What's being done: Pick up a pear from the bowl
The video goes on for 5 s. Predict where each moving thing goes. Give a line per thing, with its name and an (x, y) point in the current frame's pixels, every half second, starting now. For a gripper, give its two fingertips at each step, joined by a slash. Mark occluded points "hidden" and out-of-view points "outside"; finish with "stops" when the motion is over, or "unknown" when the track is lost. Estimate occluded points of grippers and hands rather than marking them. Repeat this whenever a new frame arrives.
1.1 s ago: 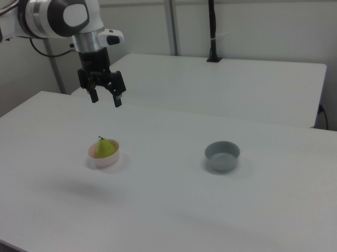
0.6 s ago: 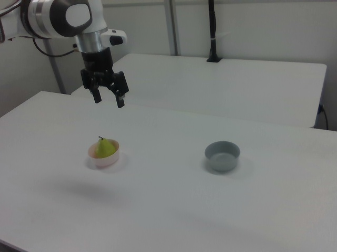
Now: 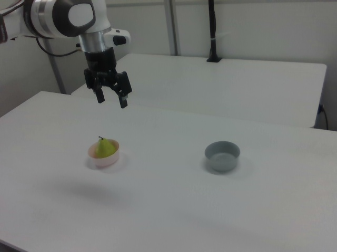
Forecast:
green pear: (105, 149) (105, 149) (105, 149) (105, 149) (105, 149) (105, 149) (105, 149) (106, 149) (101, 135) (96, 121) (116, 121)
gripper: (124, 107)/(103, 102) (112, 102)/(91, 99) (102, 107)/(81, 105) (108, 128)/(87, 126) (113, 145)/(92, 144) (114, 150)/(95, 149) (114, 151)/(96, 151) (114, 151)/(98, 151) (110, 143)/(93, 143) (101, 119)/(84, 120) (120, 122)/(102, 122)

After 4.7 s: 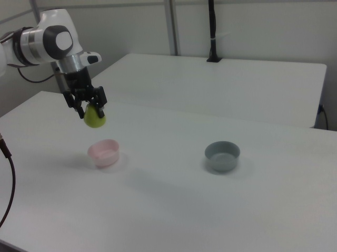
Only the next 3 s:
green pear: (94, 115) (129, 125) (140, 137) (147, 150) (152, 159) stops
gripper: (102, 117)/(85, 118) (137, 127)/(119, 127) (158, 142)/(140, 142) (160, 158)/(142, 156) (160, 160)/(142, 159) (159, 137)/(137, 136) (126, 107)/(105, 107)

